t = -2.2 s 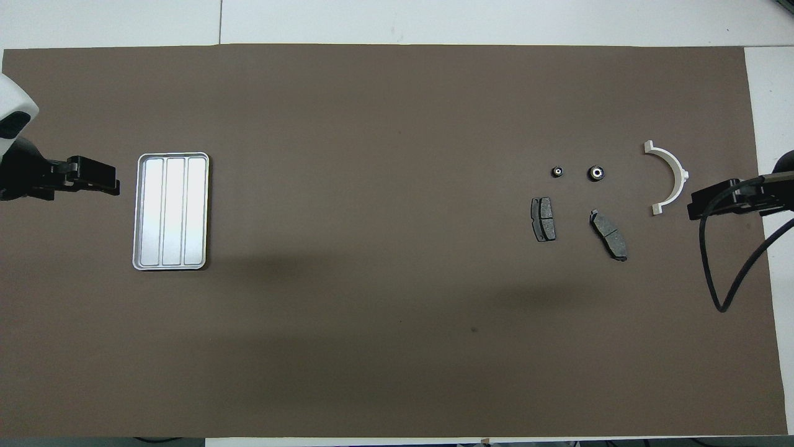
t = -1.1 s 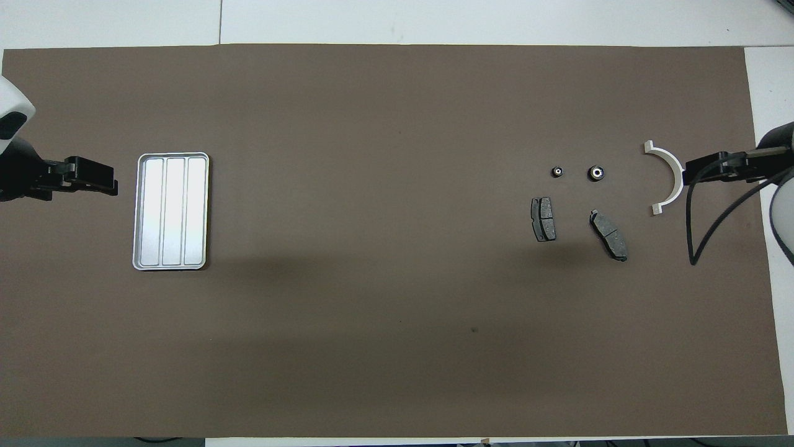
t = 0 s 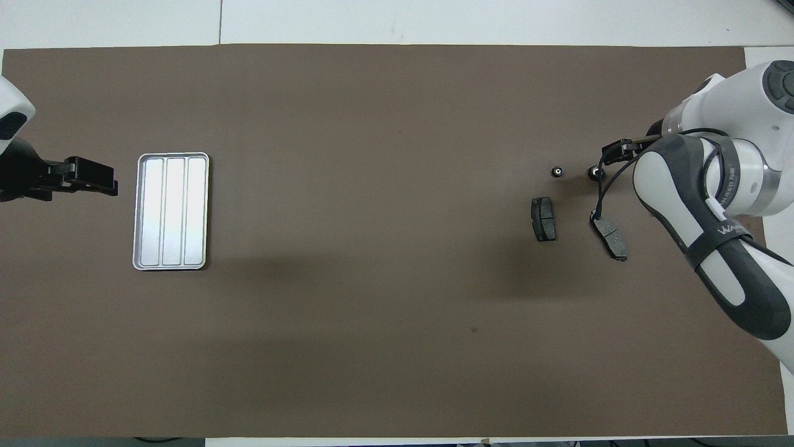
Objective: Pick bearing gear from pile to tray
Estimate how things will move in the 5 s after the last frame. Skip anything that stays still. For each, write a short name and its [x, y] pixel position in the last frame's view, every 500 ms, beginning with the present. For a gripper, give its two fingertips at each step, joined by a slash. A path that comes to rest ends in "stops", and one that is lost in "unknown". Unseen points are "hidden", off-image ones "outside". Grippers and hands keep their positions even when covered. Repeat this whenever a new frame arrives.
robot's left gripper: [110, 187]/[47, 192] [110, 187]/[47, 193] [110, 187]/[47, 193] [110, 187]/[47, 192] [110, 187]/[47, 192] [109, 187]/[46, 192] [110, 189]/[47, 195] [119, 194]/[57, 201] [155, 194]/[98, 210] [170, 206]/[118, 229] [185, 207]/[139, 239]
robot's right gripper: [654, 154]/[609, 158] [633, 158]/[591, 162] [621, 164]/[581, 168] [617, 172]/[579, 175] [605, 170]/[590, 172] [593, 146]/[575, 146] [438, 186]/[419, 184] [384, 207]/[367, 205] [383, 213]/[367, 212] [385, 218]/[369, 216] [403, 210]/[370, 205]

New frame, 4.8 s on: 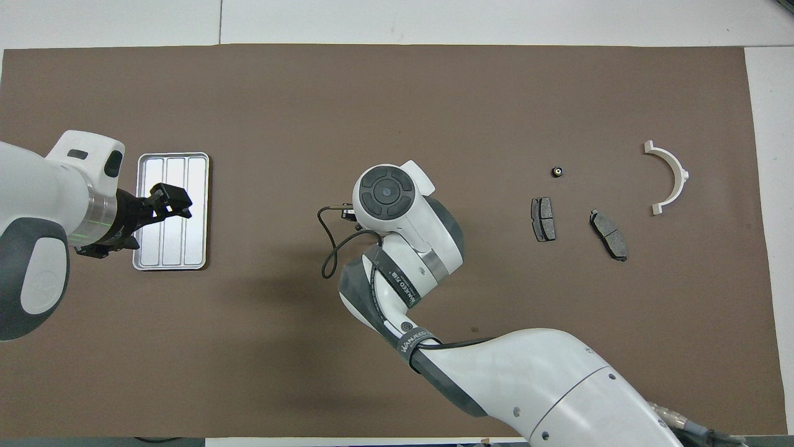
larger black bearing gear: hidden hidden hidden [378, 217] hidden hidden hidden [274, 221] [175, 215] [160, 226] [166, 235]
robot's left gripper: [183, 211]/[135, 240] [244, 200]/[205, 235] [339, 184]/[306, 220] [387, 191]/[358, 223] [387, 198]/[361, 226] [380, 207]/[366, 222] [368, 212]/[358, 223] [277, 214]/[263, 225] [178, 208]/[162, 215] [165, 219]/[149, 226] [171, 227]/[156, 234]
robot's right gripper: [391, 218]/[369, 216] [501, 151]/[451, 144] [618, 125]/[569, 130] [588, 151]/[544, 158] [583, 157]/[541, 163] [580, 159]/[539, 165] [576, 165]/[536, 170] [562, 169]/[549, 171] [563, 154]/[551, 155] [463, 156]/[450, 156] [385, 191]/[373, 190]

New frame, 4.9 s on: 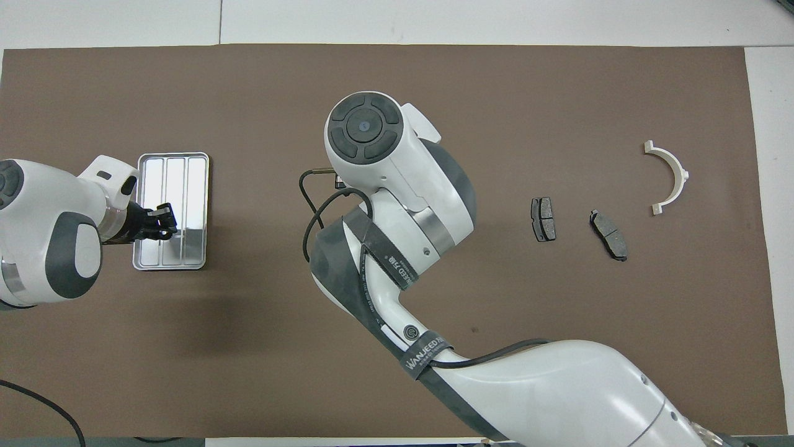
smaller black bearing gear: hidden hidden hidden hidden hidden [380, 214] [380, 214] [380, 214] hidden hidden [236, 207]
robot's left gripper: [171, 226]/[155, 232] [176, 233]/[161, 239] [182, 231]/[157, 241] [183, 207]/[149, 222] [224, 192]/[192, 212] [304, 173]/[275, 198] [378, 183]/[351, 208] [385, 194]/[360, 218] [387, 200]/[372, 216] [375, 203]/[368, 211] [290, 198]/[280, 205]
robot's right gripper: [390, 190]/[377, 189] [381, 201]/[370, 201] [386, 208]/[375, 208] [387, 211]/[376, 211] [392, 209]/[376, 208] [447, 158]/[400, 150] [666, 98]/[603, 107] [767, 134]/[691, 139] [742, 199]/[676, 198] [748, 210]/[683, 206] [746, 208]/[681, 208]

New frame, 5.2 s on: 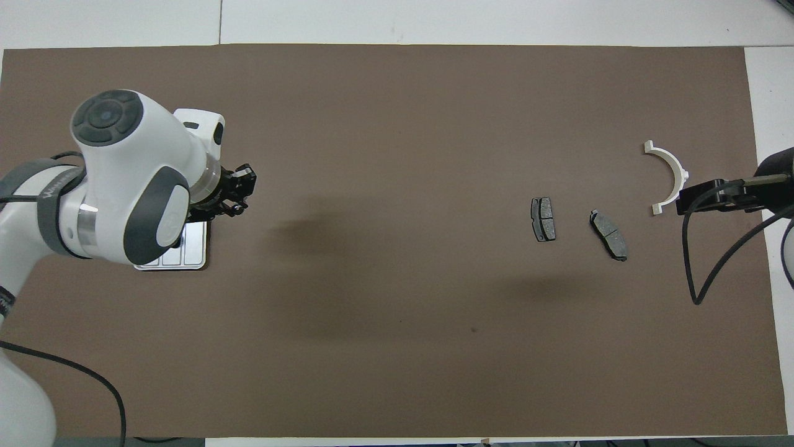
smaller black bearing gear: [236, 207] [168, 197] [167, 192] stops
robot's left gripper: [237, 202]/[226, 209] [169, 192]/[158, 197] [169, 187]/[158, 191] [169, 184]/[158, 188] [172, 185]/[162, 188] [175, 183]/[158, 190] [147, 173]/[104, 192] [104, 196]/[50, 219] [95, 218]/[36, 243] [105, 200]/[47, 222] [95, 191]/[35, 209]

